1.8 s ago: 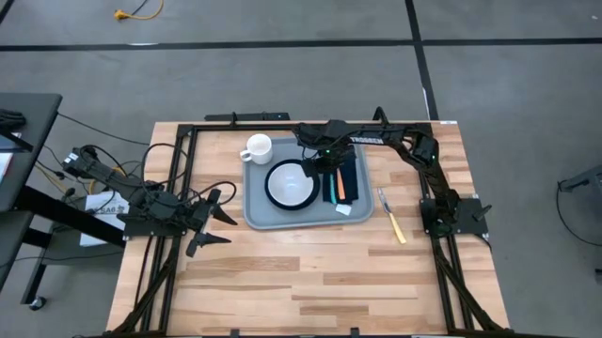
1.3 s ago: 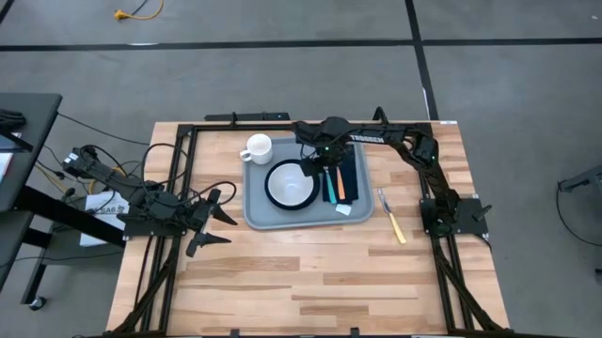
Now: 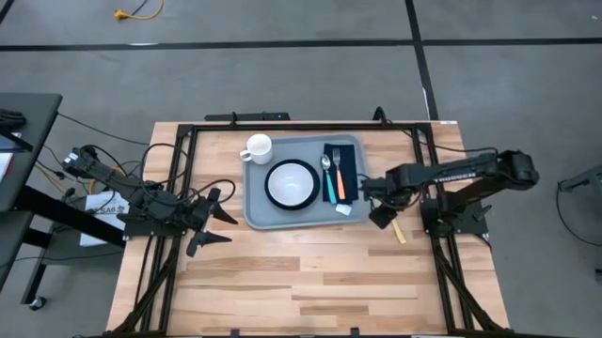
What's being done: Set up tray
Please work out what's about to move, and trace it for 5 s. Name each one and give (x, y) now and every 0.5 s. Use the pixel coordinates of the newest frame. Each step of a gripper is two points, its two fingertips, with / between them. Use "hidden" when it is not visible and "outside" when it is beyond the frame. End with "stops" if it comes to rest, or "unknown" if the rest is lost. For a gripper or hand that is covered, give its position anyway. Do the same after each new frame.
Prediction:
knife with yellow handle: (391, 216) (391, 216) (391, 216) (391, 218) (394, 213) (386, 193) (363, 176) (350, 169) (349, 173) stops
robot's right gripper: (388, 213)/(393, 209) (386, 219)/(390, 214) (390, 221)/(394, 216) (390, 221)/(392, 219) (396, 218)/(397, 217) (386, 194)/(387, 194) (362, 172)/(362, 172) (348, 168)/(349, 168) stops

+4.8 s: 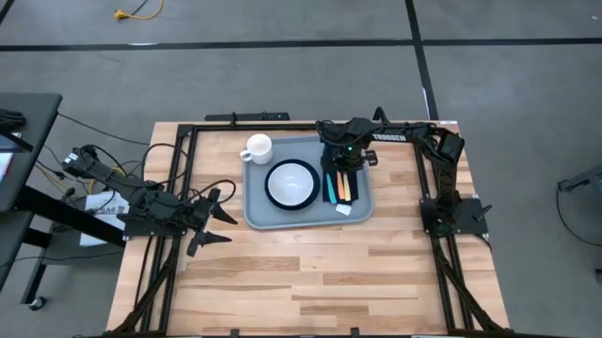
robot's left gripper: (238, 224)/(232, 240) (235, 217)/(230, 234) (233, 204)/(232, 218) (234, 209)/(231, 223) stops
robot's right gripper: (344, 174)/(349, 173) (343, 171)/(347, 170) (351, 186)/(355, 182) (350, 193)/(352, 189) (392, 207)/(389, 202) (388, 220)/(385, 215) (382, 225)/(380, 220) stops

